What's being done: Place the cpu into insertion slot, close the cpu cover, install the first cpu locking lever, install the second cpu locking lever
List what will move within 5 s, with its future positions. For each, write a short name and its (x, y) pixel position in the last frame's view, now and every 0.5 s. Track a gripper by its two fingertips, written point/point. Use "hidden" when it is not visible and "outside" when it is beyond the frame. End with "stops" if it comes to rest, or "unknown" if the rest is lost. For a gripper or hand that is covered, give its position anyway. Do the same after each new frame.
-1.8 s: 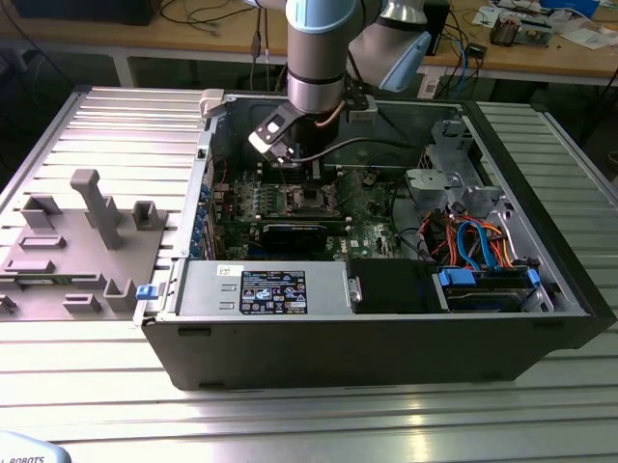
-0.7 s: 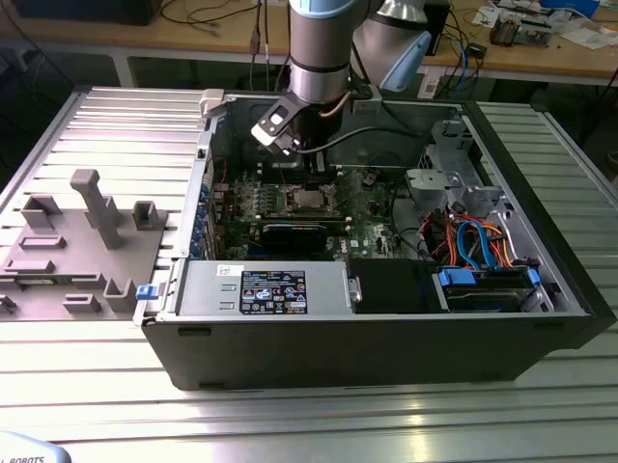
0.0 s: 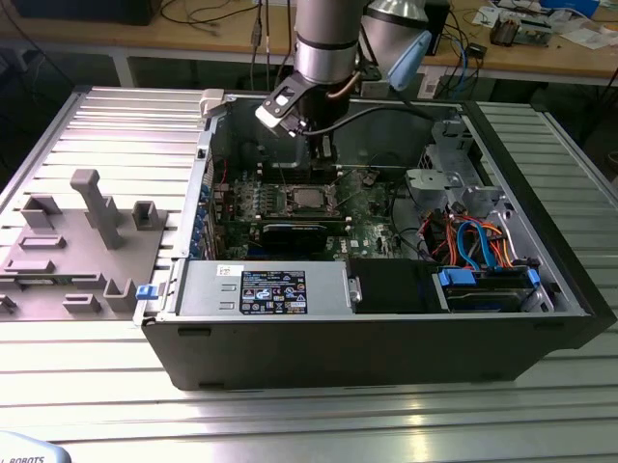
gripper: (316, 177)/(316, 177) (317, 168)/(317, 168) (318, 164)/(318, 164) (318, 164)/(318, 164) (318, 164)/(318, 164) (326, 165)/(326, 165) (334, 165)/(334, 165) (341, 166)/(341, 166) (351, 167)/(351, 167) (359, 169)/(359, 169) (367, 171)/(367, 171)

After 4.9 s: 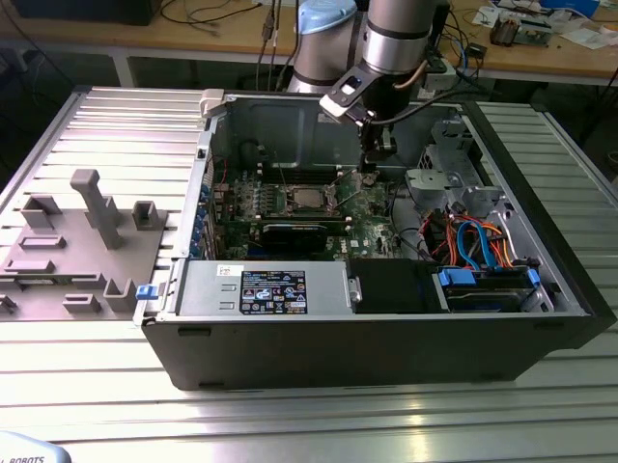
metal CPU locking lever: (344, 201) (344, 201) (344, 201) (344, 201) (340, 198) (336, 196) (331, 193) (324, 194) (318, 197) (313, 200) (311, 202)
gripper: (366, 171)/(366, 170) (374, 175)/(374, 175) (375, 180)/(374, 179) (369, 180)/(369, 180) (363, 180)/(363, 180) (352, 180)/(352, 180) (343, 180)/(343, 180) (320, 181)/(319, 181) (310, 187)/(310, 187) (303, 192)/(303, 192) (299, 197)/(299, 196)

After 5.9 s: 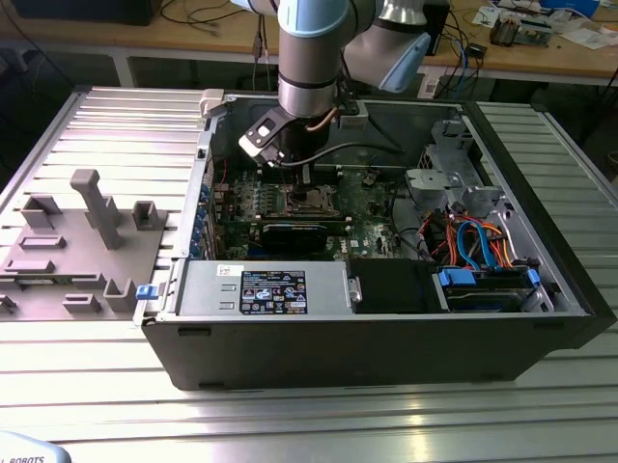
gripper: (300, 199)/(300, 199) (306, 199)/(306, 199) (312, 196)/(312, 196) (315, 193)/(315, 193) (316, 190)/(316, 190) (316, 186)/(316, 186) stops

